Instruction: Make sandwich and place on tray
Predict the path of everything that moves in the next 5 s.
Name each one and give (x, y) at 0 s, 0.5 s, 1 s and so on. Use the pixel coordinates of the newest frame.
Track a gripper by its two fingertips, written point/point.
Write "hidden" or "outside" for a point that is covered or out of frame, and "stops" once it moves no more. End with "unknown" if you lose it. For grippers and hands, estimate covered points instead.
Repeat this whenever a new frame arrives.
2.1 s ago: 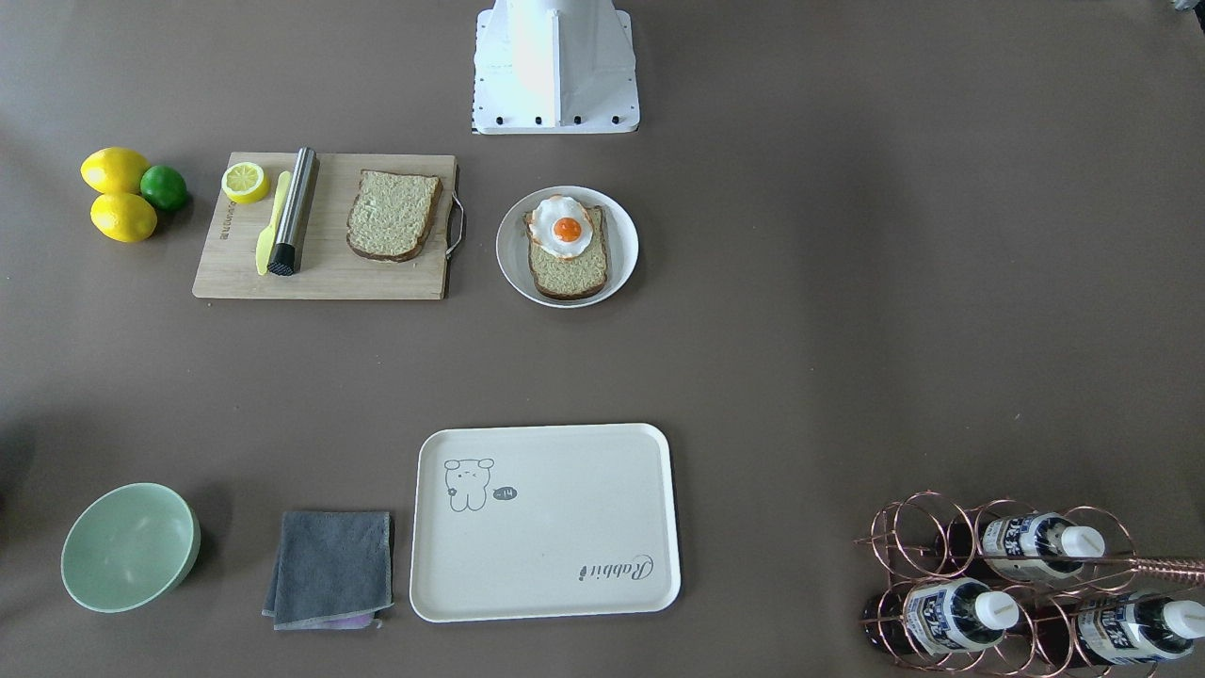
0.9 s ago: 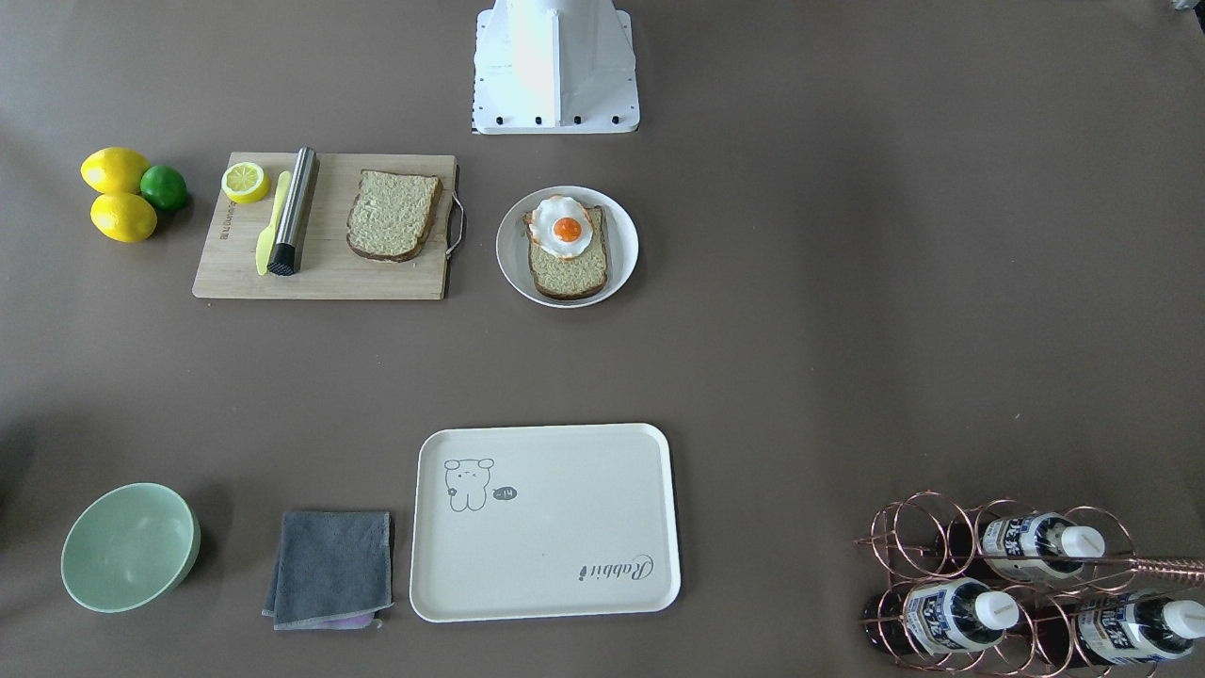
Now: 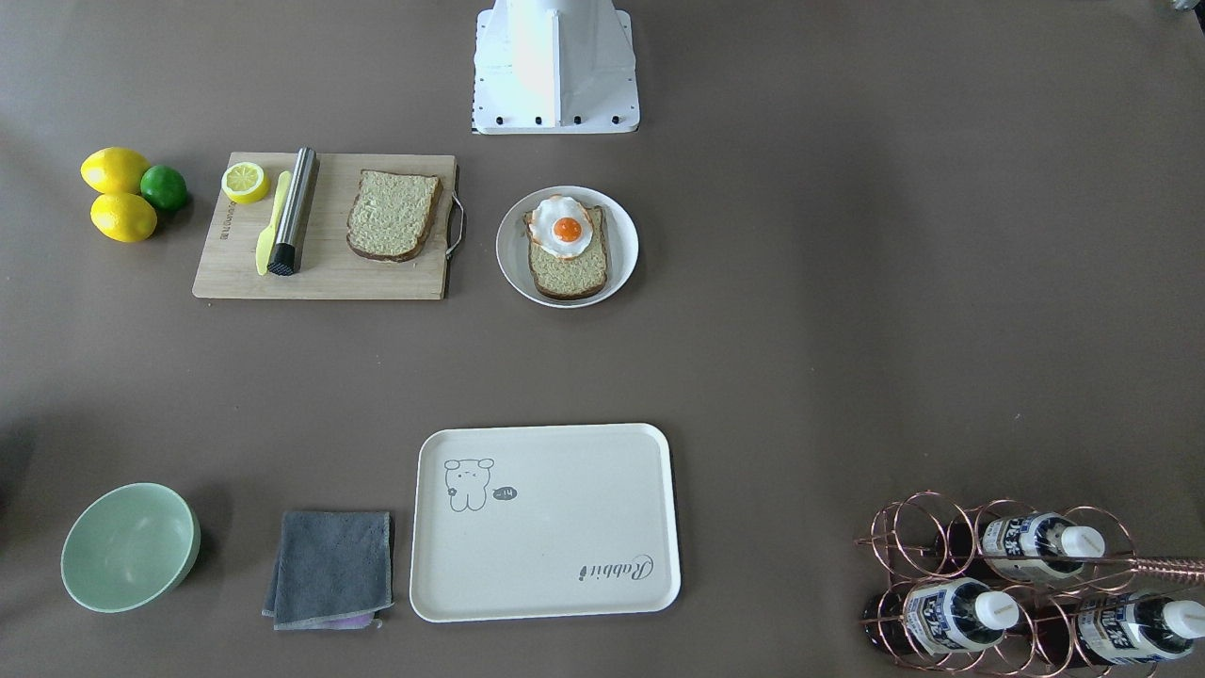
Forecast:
robot's left gripper: outside outside outside outside outside outside outside outside outside (1188, 306)/(1105, 272) (1115, 314)/(1039, 276)

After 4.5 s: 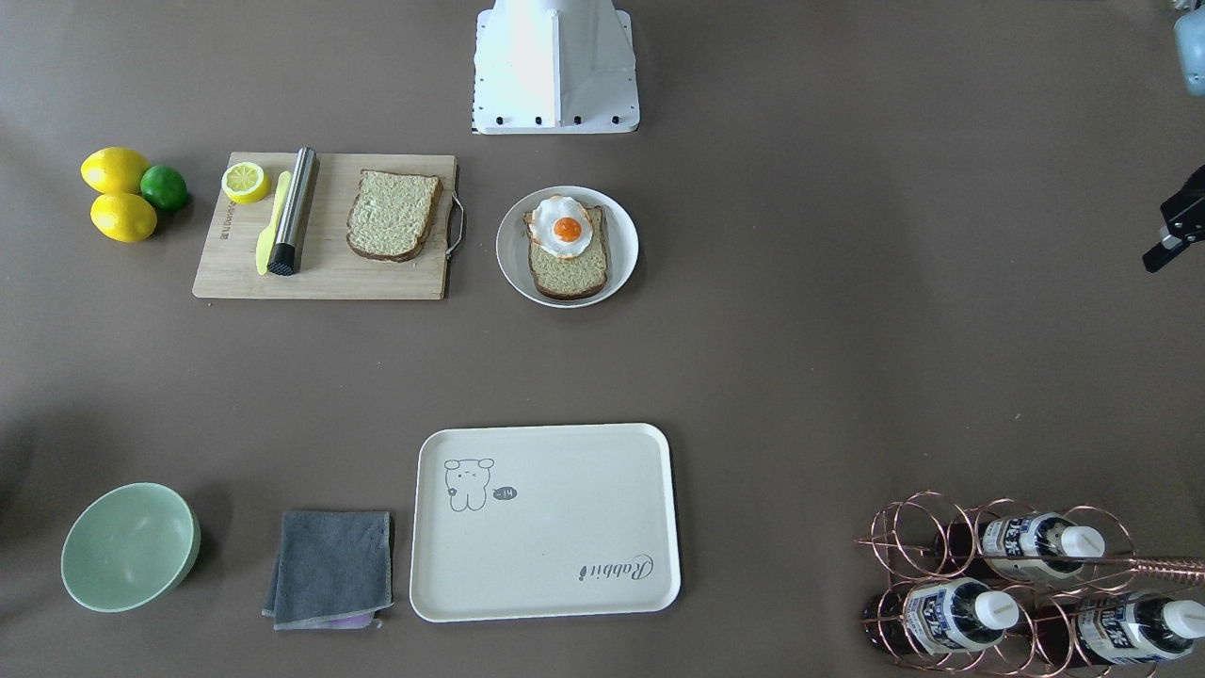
plain bread slice: (394, 215) (394, 215) (394, 215) (394, 215) (394, 215) (394, 215) (394, 215) (394, 215) (396, 212) (399, 209) (465, 192)
robot's left gripper: (1177, 308)/(1096, 273) (1113, 313)/(1038, 275) (1121, 316)/(1045, 281) (1109, 315)/(1036, 285) (1089, 319)/(1017, 292) (1077, 323)/(1005, 297) stops
robot's right gripper: outside outside (122, 274)/(41, 303) (270, 239)/(199, 261) (348, 197)/(284, 210) (366, 194)/(308, 202) (375, 207)/(322, 217) (374, 210)/(342, 216) (370, 209)/(357, 212) (377, 196)/(373, 197) (446, 182)/(442, 184)

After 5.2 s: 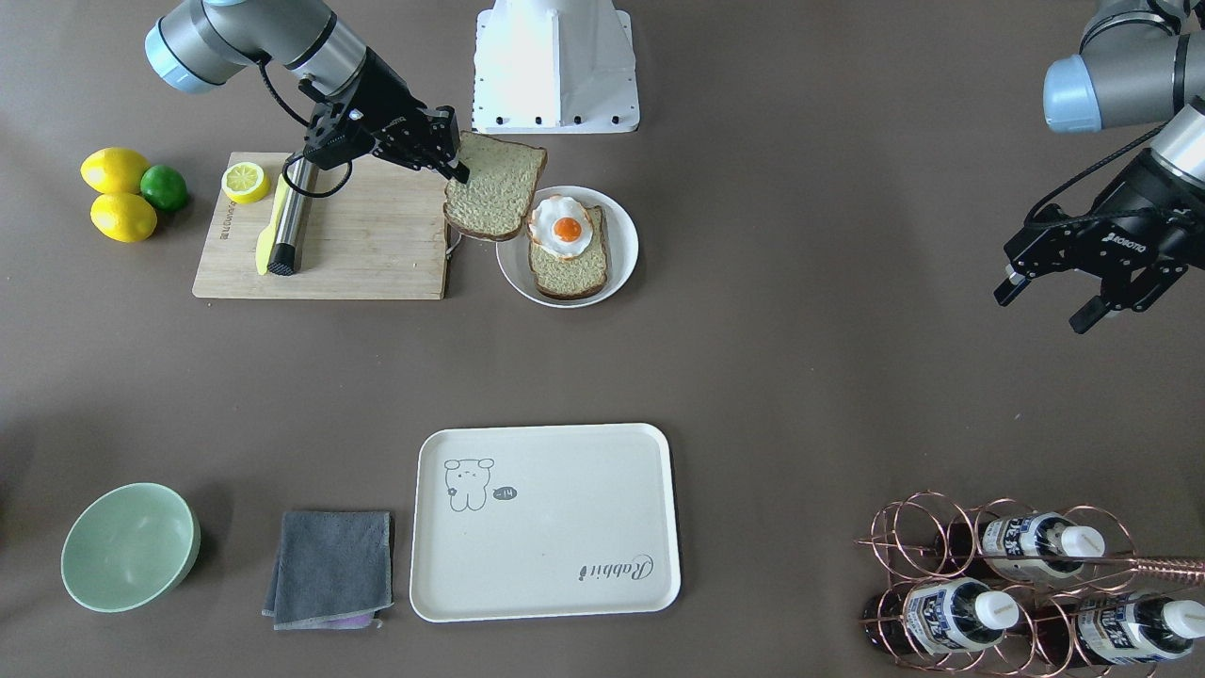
plain bread slice: (495, 185) (529, 185) (543, 199) (557, 214) (567, 227) stops
robot's left gripper: (1072, 327)/(1001, 302) (1070, 327)/(999, 301) (1066, 327)/(995, 302) (1060, 329)/(990, 303) (1057, 331)/(988, 305) (1049, 331)/(979, 305) (997, 328)/(931, 302) (887, 317)/(828, 294) (777, 296)/(721, 278) (703, 273)/(658, 260) (651, 252)/(620, 244)
robot's right gripper: (469, 181)/(465, 183) (514, 186)/(510, 187) (532, 207)/(528, 208) (534, 220)/(530, 221) (547, 221)/(527, 226) (560, 212)/(510, 227) (527, 232)/(472, 242) (425, 278)/(361, 281) (257, 321)/(185, 329) (163, 353)/(86, 362) (139, 358)/(62, 368)

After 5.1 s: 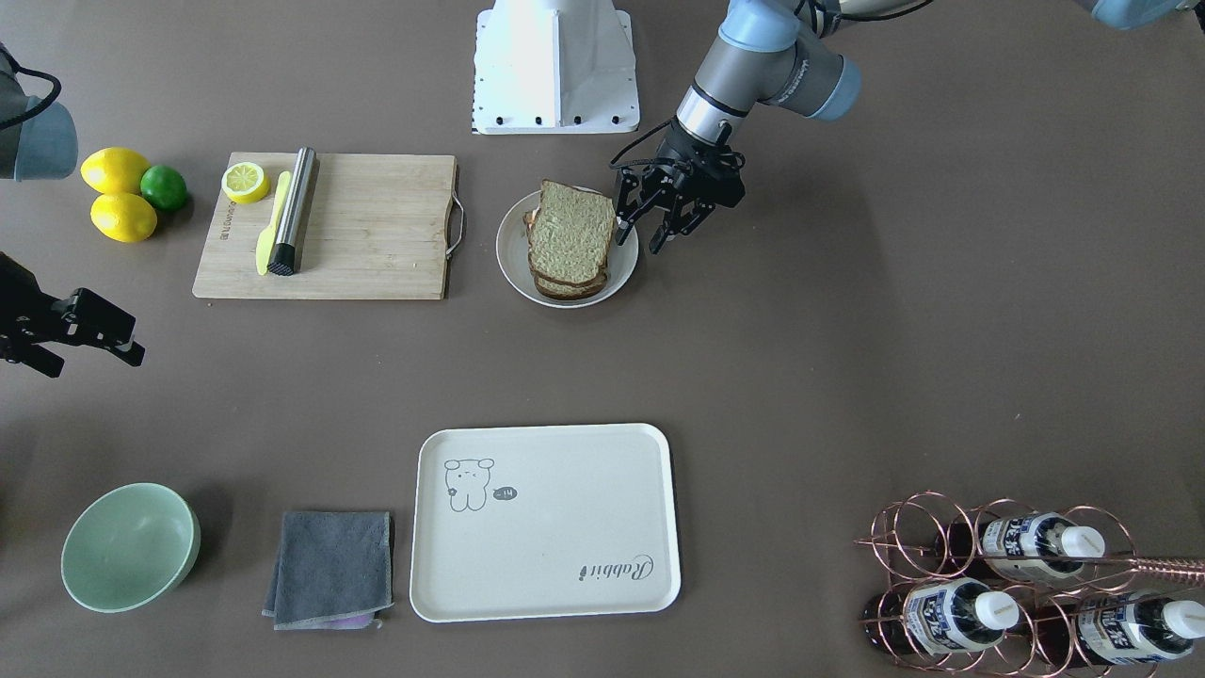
plain bread slice: (572, 234) (569, 230) (565, 227) (560, 224) (551, 224) (542, 243) (528, 343) (517, 441) (531, 480) (542, 512) (538, 510)
round white plate: (567, 247) (564, 243) (561, 240) (556, 238) (548, 238) (538, 258) (527, 356) (517, 452) (531, 492) (542, 525) (540, 521)
dark-crusted bread slice: (567, 252) (564, 249) (561, 245) (557, 243) (549, 244) (540, 263) (531, 362) (522, 458) (535, 496) (546, 527) (544, 523)
fried egg: (561, 226) hidden hidden hidden hidden hidden hidden (496, 428) (509, 466) (519, 497) (518, 495)
robot's left gripper: (650, 252)/(619, 243) (652, 258)/(626, 252) (642, 250)/(620, 244) (624, 242)/(621, 242) (619, 237)/(616, 236) (605, 253)/(602, 253) (575, 298)/(572, 299) (587, 382)/(584, 384) (602, 453)/(599, 455) (610, 473)/(607, 474) (607, 471)/(604, 472)

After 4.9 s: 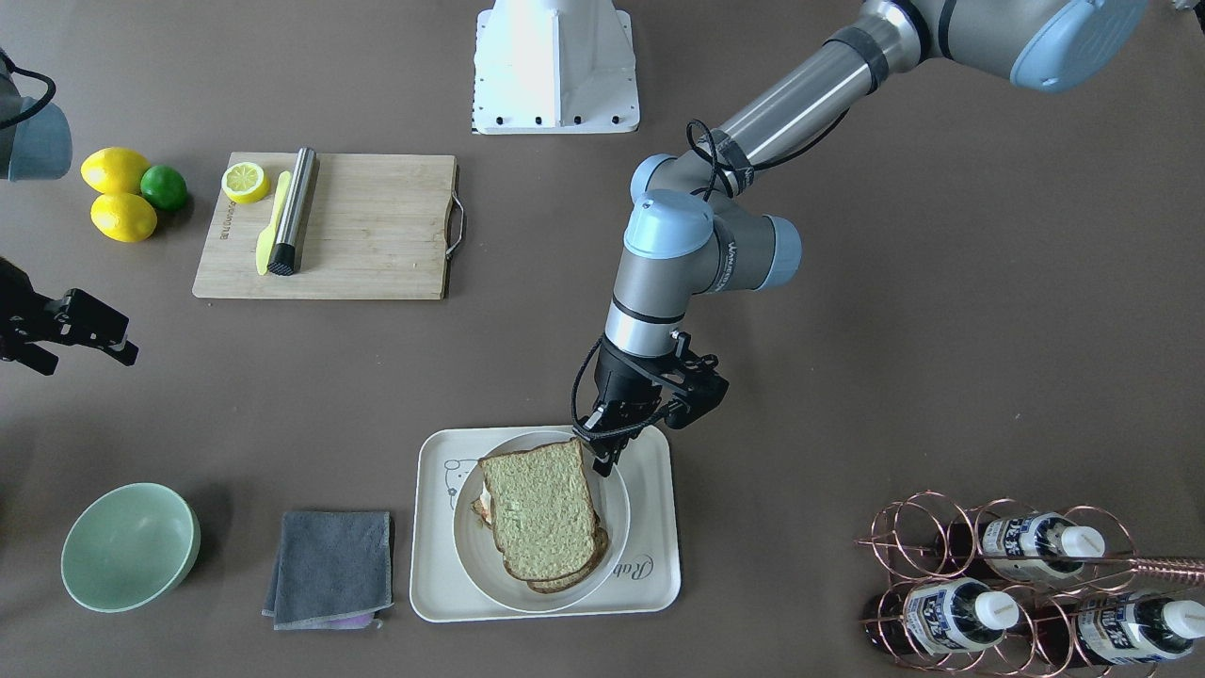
robot's left gripper: (607, 471)/(605, 473) (605, 466)/(602, 468) (628, 459)/(591, 478) (708, 473)/(652, 494) (796, 480)/(734, 493) (872, 474)/(804, 476) (998, 440)/(934, 434) (1140, 392)/(1075, 369) outside outside outside
robot's right gripper: (133, 358)/(56, 366) (135, 361)/(58, 370) (134, 361)/(57, 370) (115, 366)/(37, 376) (71, 383)/outside (54, 391)/outside outside outside outside outside outside

